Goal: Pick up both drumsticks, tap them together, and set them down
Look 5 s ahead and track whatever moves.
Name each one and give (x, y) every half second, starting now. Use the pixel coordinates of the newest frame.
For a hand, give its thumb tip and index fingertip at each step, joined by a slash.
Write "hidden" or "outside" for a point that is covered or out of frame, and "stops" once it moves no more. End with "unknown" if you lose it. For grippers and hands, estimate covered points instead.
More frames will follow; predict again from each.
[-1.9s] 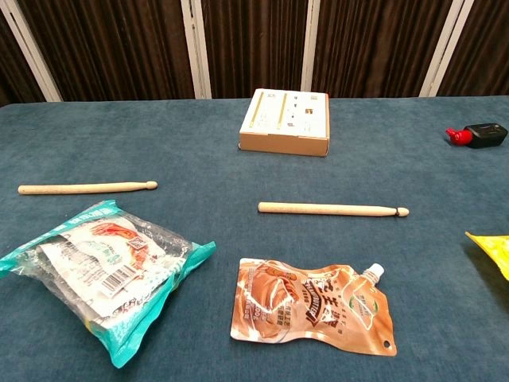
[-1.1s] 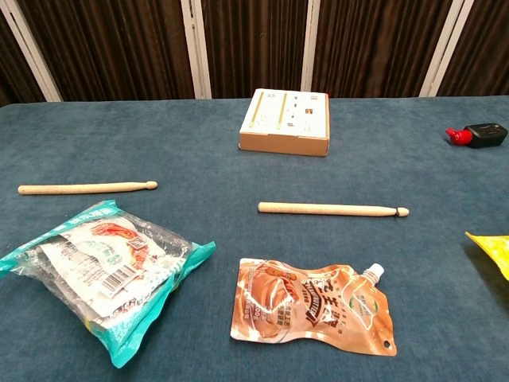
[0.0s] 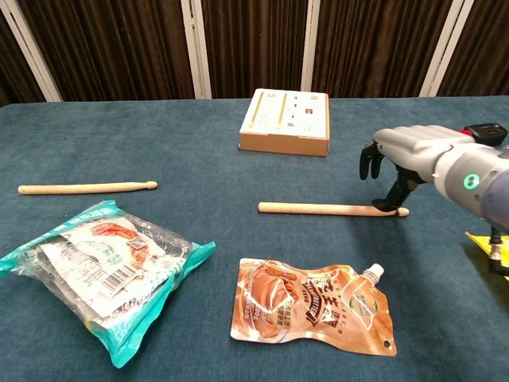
wooden drumstick with black band: (333, 209) (333, 209) (333, 209) (333, 211) (334, 212) (334, 211) (335, 211) (331, 209) (311, 177) (321, 72) (364, 14)
right robot hand: (374, 203)/(363, 177) (359, 208)/(350, 184) (348, 216)/(341, 195) (341, 220)/(336, 202) (341, 220)/(336, 204) (340, 219)/(335, 204) (338, 220)/(335, 204) (331, 219)/(330, 203) (310, 187)/(309, 170) (306, 75)/(309, 54) outside

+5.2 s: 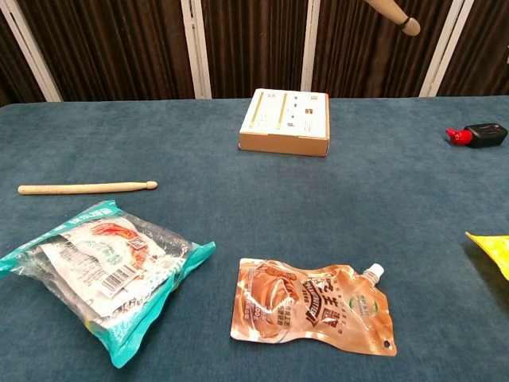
wooden drumstick with black band: (388, 9) (407, 10) (423, 12) (432, 12) (438, 11) (439, 13) (438, 14) (439, 15) (438, 15) (430, 13) (395, 12)
plain wooden drumstick: (88, 189) (88, 189) (88, 189) (88, 189) (88, 189) (84, 191) (78, 192) (72, 191) (65, 179) (64, 134) (76, 57)
left robot hand: outside (13, 167)/(30, 136) (38, 189)/(54, 164) (65, 195)/(75, 176) (73, 197)/(79, 182) (69, 200)/(71, 187) (65, 202)/(65, 188) (59, 198)/(57, 186) (52, 187)/(49, 174) (54, 144)/(50, 128) (59, 75)/(50, 54)
right robot hand: outside outside outside outside outside outside (396, 0)/(401, 0) (394, 0)/(400, 0) (393, 0)/(399, 0) (386, 0)/(392, 0) (360, 3)/(366, 0)

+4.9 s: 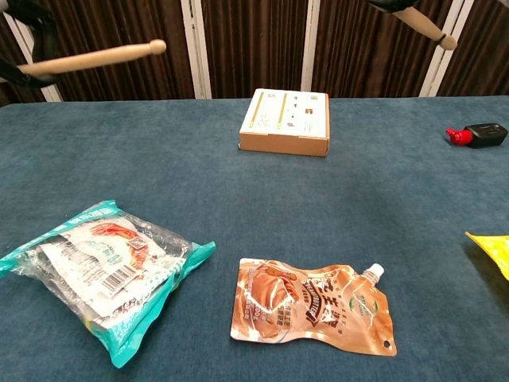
wooden drumstick with black band: (407, 13) (350, 13) (309, 18) (286, 14) (270, 17) (274, 15) (281, 12) (301, 17) (343, 42) (361, 90) (352, 102)
plain wooden drumstick: (73, 63) (94, 38) (137, 31) (174, 32) (189, 31) (186, 31) (175, 31) (149, 43) (89, 77) (50, 128) (69, 154)
left robot hand: (56, 79)/(48, 60) (79, 61)/(69, 38) (131, 58)/(122, 36) (174, 57)/(161, 39) (192, 53)/(177, 36) (189, 51)/(174, 36) (179, 52)/(163, 36) (147, 67)/(133, 49) (73, 103)/(63, 82) (29, 140)/(23, 124) (53, 160)/(51, 146)
right robot hand: (370, 2)/(375, 0) (326, 12)/(332, 0) (295, 23)/(300, 0) (269, 19)/(275, 0) (253, 22)/(260, 0) (256, 20)/(262, 0) (261, 17)/(268, 0) (287, 24)/(292, 5) (340, 52)/(344, 29) (358, 99)/(359, 81) (349, 112)/(349, 95)

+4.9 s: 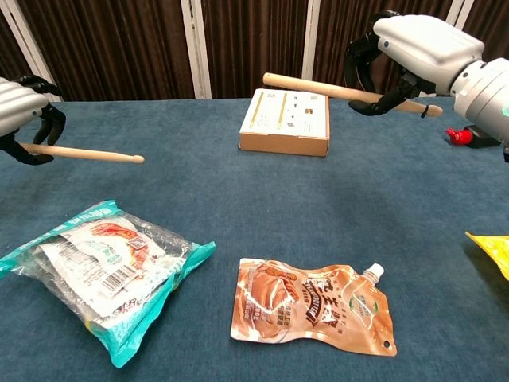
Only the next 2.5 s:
wooden drumstick with black band: (353, 95) (350, 133) (338, 175) (314, 184) (307, 177) (307, 177)
plain wooden drumstick: (69, 153) (71, 161) (77, 170) (85, 179) stops
left robot hand: (52, 158)/(50, 144) (57, 167)/(56, 154) (60, 174)/(60, 162) (56, 176)/(73, 153) (53, 157)/(72, 97) outside
right robot hand: (350, 104)/(351, 87) (346, 142)/(344, 126) (333, 184)/(331, 169) (335, 180)/(324, 164) (367, 157)/(349, 96) (445, 108)/(440, 25)

